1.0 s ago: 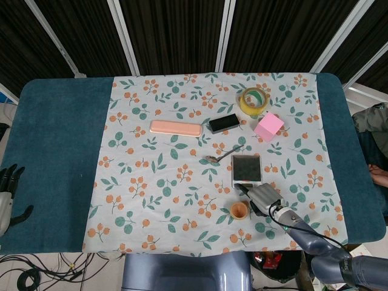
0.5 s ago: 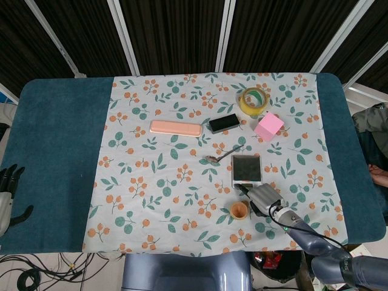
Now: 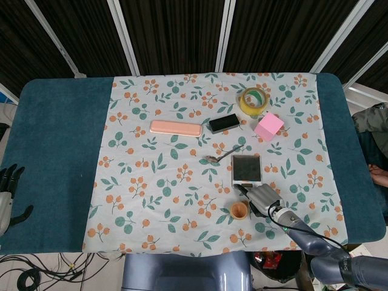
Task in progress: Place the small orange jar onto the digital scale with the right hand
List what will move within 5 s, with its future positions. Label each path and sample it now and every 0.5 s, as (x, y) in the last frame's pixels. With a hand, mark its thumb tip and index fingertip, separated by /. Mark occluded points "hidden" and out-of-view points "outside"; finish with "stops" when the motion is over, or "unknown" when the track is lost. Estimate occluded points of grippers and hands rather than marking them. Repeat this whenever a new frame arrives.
small orange jar: (239, 210) (239, 210) (239, 210) (239, 210) (239, 210) (239, 211) (238, 211) (240, 201) (251, 183) (257, 171) (253, 168)
right robot hand: (250, 203)/(235, 185) (250, 203)/(234, 186) (249, 201)/(235, 184) (250, 199)/(237, 178) (249, 210)/(235, 175) (243, 223)/(227, 188) (237, 222)/(223, 194) (237, 211)/(225, 187) (248, 192)/(240, 167) (253, 179)/(245, 157) (249, 176)/(241, 151)
person's left hand: (374, 165)/(369, 165) (374, 165)/(369, 165) (374, 165)/(369, 165) (374, 165)/(369, 165) (376, 164)/(371, 163) (380, 163)/(375, 163) (384, 163)/(381, 168) stops
person's right hand: outside outside outside outside outside (355, 127)/(351, 120) (375, 132)/(368, 122) (381, 133)/(373, 122) stops

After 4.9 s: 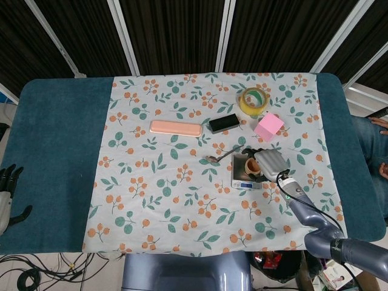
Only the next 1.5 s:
right robot hand: (249, 175)/(242, 152) (249, 180)/(238, 146) (254, 173)/(246, 133) (302, 195)/(307, 150)

